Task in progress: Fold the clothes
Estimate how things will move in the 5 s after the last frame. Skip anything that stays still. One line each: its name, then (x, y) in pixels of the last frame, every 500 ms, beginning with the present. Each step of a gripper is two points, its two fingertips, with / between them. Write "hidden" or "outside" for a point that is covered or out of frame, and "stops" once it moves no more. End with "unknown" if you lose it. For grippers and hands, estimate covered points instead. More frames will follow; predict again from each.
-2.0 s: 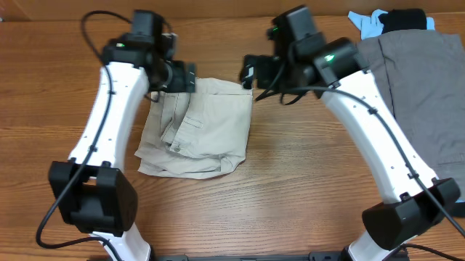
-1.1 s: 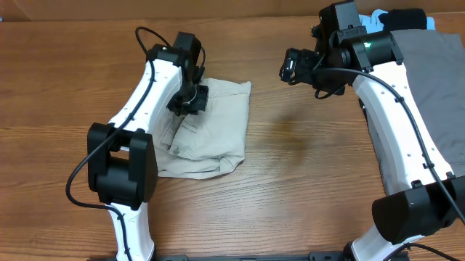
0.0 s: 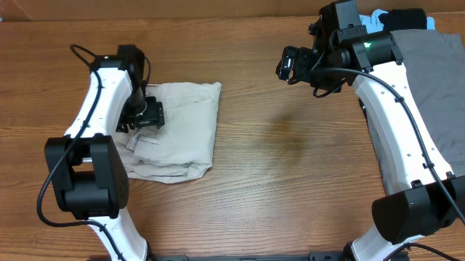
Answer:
folded beige shorts: (169, 133) (169, 133) (169, 133) (167, 120) (168, 90) (101, 84) (79, 83) (82, 75) (82, 75) (82, 72) (82, 62)
robot's left gripper: (128, 131)/(157, 127) (116, 123)/(150, 116) (137, 125)/(146, 124) (147, 104)/(147, 104) (140, 84)/(140, 84) (73, 99)/(73, 99) (51, 91)/(51, 91) (48, 45)/(66, 34) (76, 72)/(104, 63) (96, 94)/(126, 90) (101, 71)/(131, 73)

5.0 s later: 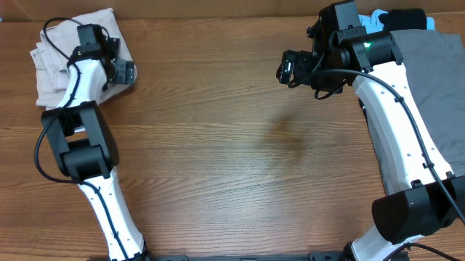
folded beige shorts: (82, 62) (86, 57) (126, 59) (128, 64) (124, 63) (117, 63) (110, 62) stops
robot's left gripper: (101, 71)/(131, 73) (112, 56)/(142, 66) (152, 60)/(178, 77) (139, 90)/(170, 95) (126, 84)/(157, 86) (116, 76)/(148, 82) (103, 78)/(137, 85) (70, 37)/(117, 39) (52, 31)/(106, 31) stops
robot's right gripper: (278, 75)/(313, 81) (277, 70)/(312, 77) (278, 72)/(312, 78) (278, 73)/(312, 78) (278, 73)/(312, 78) (277, 72)/(312, 78) (277, 69)/(312, 75) (286, 59)/(324, 63) (357, 96)/(409, 92) (352, 111)/(403, 108) (364, 87)/(416, 92)

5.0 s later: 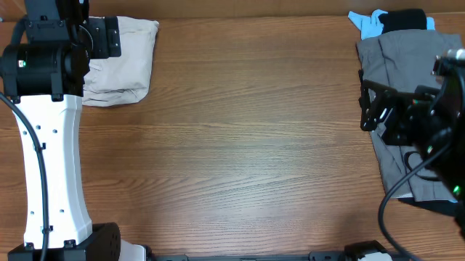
folded beige shorts: (108, 62) (108, 62) (108, 62) (108, 62) (108, 62) (108, 62) (108, 62) (108, 62) (104, 62) (88, 61) (81, 60)
robot's left gripper: (52, 31)/(106, 31) (53, 31)/(106, 31) (53, 31)/(106, 31) (53, 31)/(106, 31) (53, 31)/(106, 31) (59, 29)/(111, 29) (125, 16)/(162, 19) (159, 43)/(190, 48) (152, 60)/(182, 62) (130, 61)/(159, 60) (123, 52)/(154, 51)
robot's right gripper: (364, 87)/(416, 92) (343, 130)/(385, 127) (325, 151)/(360, 146) stops

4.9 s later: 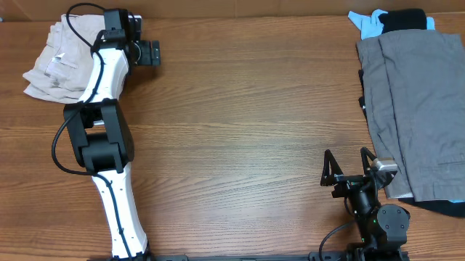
folded beige shorts: (83, 60) (73, 59) stops
robot's left gripper: (125, 53)/(156, 52) (112, 53)/(143, 51) (117, 59)/(147, 57) (110, 18)/(153, 23) (102, 54)/(153, 65) (103, 70)/(152, 80) (126, 128)/(167, 135) (133, 152)/(171, 158) (129, 150)/(169, 157) stops

